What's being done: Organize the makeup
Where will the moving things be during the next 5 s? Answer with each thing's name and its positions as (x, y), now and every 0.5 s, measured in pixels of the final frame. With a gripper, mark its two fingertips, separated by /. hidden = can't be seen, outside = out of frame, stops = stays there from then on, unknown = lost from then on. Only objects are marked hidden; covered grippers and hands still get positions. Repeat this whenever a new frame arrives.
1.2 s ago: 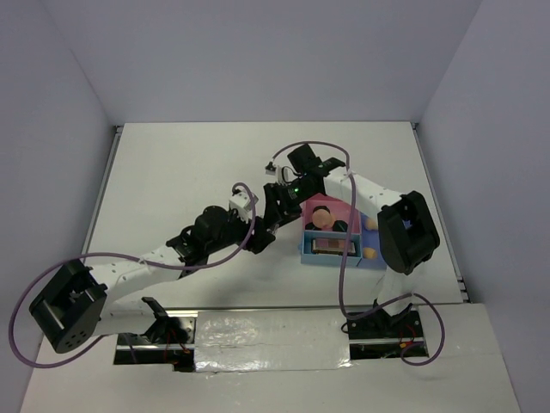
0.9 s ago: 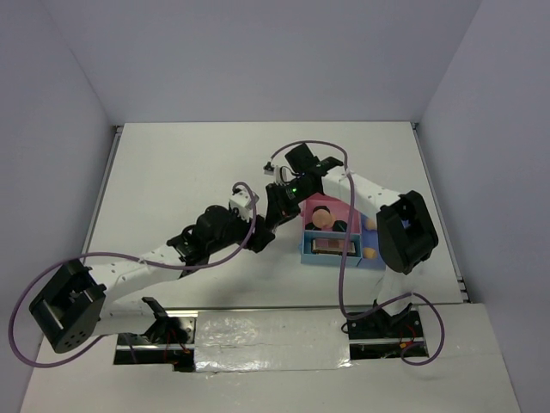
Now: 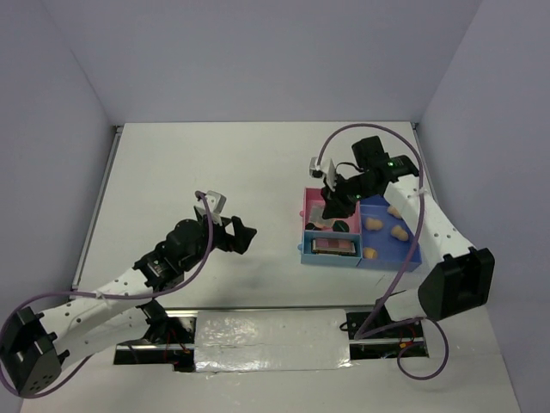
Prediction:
small clear eyeshadow palette: (321, 215) (336, 235) (336, 242) stops
robot's left gripper: (231, 219)/(255, 229) (226, 222)/(250, 229) (224, 222)/(249, 228) (224, 223)/(248, 228) (220, 225)/(244, 229) (217, 225)/(241, 228) stops
robot's right gripper: (323, 216)/(324, 213) (336, 236)/(337, 231) (335, 240)/(337, 229) (327, 234)/(339, 206) (329, 209)/(351, 190) (335, 197)/(361, 185) (342, 189)/(370, 183) (343, 187)/(372, 182) stops

